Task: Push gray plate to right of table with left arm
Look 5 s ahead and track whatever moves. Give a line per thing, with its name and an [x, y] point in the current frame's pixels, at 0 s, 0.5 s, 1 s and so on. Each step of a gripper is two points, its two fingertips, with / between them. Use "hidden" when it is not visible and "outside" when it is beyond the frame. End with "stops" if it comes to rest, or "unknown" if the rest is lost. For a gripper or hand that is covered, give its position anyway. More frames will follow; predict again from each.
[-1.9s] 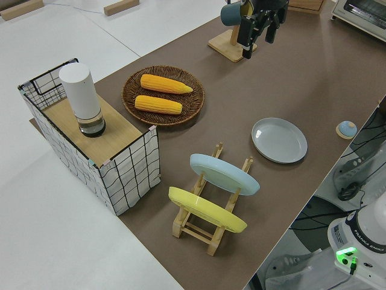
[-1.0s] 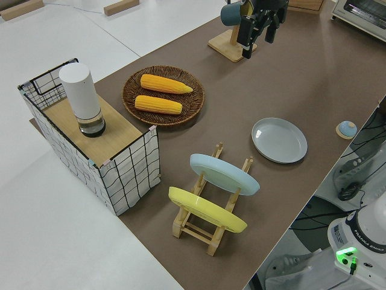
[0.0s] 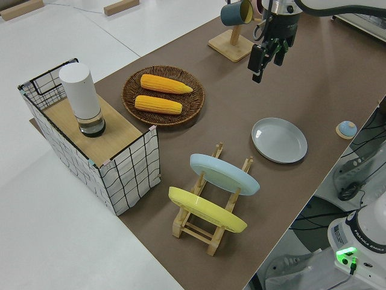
gray plate: [279, 140] [279, 140] [279, 140] [279, 140] [279, 140] [280, 140] [280, 140] [280, 139] [277, 136] [277, 131] [284, 116]
black robot gripper: [257, 82]/[277, 65] [259, 103]/[278, 85] [261, 124]/[278, 106] [261, 141]/[277, 122] [257, 147]/[273, 129] [255, 151]/[272, 133] [258, 152]/[273, 135] [260, 152]/[272, 138] [260, 150]/[268, 141] [263, 145]/[266, 141] [270, 130]/[273, 126]

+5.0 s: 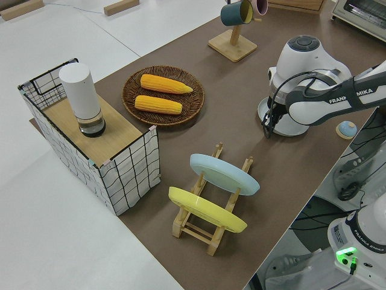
gray plate: [284, 116] [293, 102] [303, 88] [312, 76] [320, 66] [324, 61] [326, 60] stops
black robot gripper: [270, 130]/[273, 126] [281, 115]/[284, 111] [293, 100]/[296, 97] [303, 88]/[306, 84] [312, 78]/[315, 74] [315, 74]/[320, 68] [315, 72]/[322, 63] [309, 69]/[319, 57] [297, 63]/[308, 51] [284, 58]/[298, 45] [268, 53]/[285, 40]

